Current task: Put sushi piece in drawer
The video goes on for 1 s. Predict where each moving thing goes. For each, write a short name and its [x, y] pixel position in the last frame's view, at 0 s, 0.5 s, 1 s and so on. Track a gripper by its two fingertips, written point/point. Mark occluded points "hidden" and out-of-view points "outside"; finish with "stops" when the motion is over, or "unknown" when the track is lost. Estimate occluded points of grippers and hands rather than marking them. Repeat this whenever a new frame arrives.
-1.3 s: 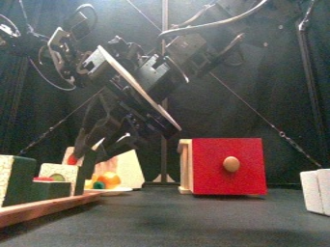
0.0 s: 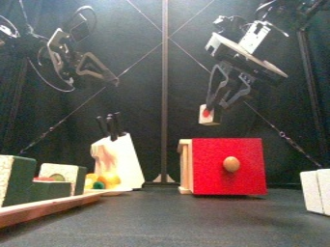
right gripper: [208, 111]/[219, 110] [204, 115]/[223, 120] [206, 118]/[226, 122]

